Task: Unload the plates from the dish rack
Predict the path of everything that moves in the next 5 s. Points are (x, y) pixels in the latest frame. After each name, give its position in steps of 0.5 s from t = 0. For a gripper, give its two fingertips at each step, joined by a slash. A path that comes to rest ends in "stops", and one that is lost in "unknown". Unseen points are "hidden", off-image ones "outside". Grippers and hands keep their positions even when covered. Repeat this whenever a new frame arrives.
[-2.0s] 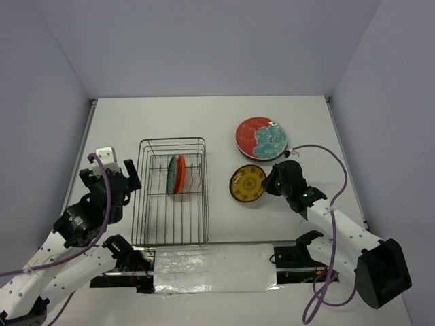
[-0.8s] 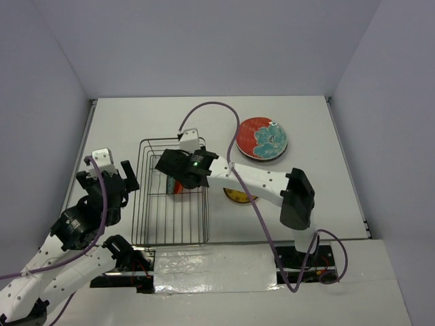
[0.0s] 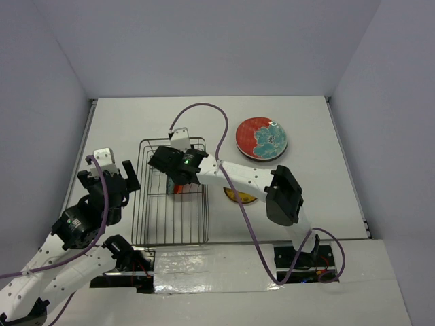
orange plate: (179, 175) (180, 175) (181, 173) (183, 169) (194, 155) (230, 148) (243, 162) (243, 174) (243, 182) stops
robot's right gripper: (182, 168)/(194, 166) (184, 166)/(189, 166) (187, 166)/(189, 166) (189, 159)/(192, 159) (201, 143)/(203, 142) (245, 136)/(247, 136) (272, 149)/(273, 149) (257, 167)/(258, 167) (253, 177)/(259, 179) (257, 171)/(278, 176) (207, 165)/(232, 162)

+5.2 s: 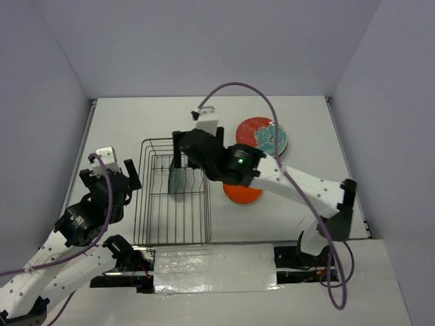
blue patterned plate: (174, 175) (174, 175) (174, 175) (174, 175) (174, 175) (176, 175) (179, 165) (227, 153) (249, 170) (247, 181) (243, 185)
robot's right gripper: (177, 152)/(205, 149) (160, 161)/(186, 156) (162, 164)/(186, 158) (172, 165)/(189, 162) (180, 166)/(184, 166) (184, 166)/(186, 166) (186, 155)/(188, 155) (241, 144)/(243, 144) (262, 166)/(264, 167) (249, 170)/(264, 174) (255, 182)/(276, 187)

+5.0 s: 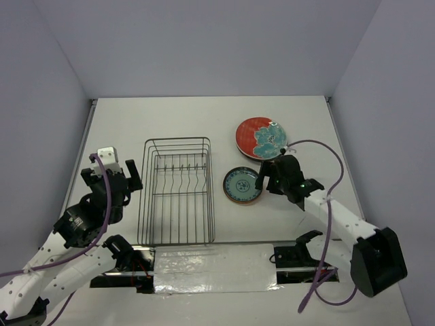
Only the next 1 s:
robot's left gripper: (106, 175)/(135, 169) (98, 178)/(125, 168) (85, 180)/(112, 168)
robot's right gripper: (257, 182)/(278, 187) (293, 153)/(320, 159) (320, 170)/(350, 176)

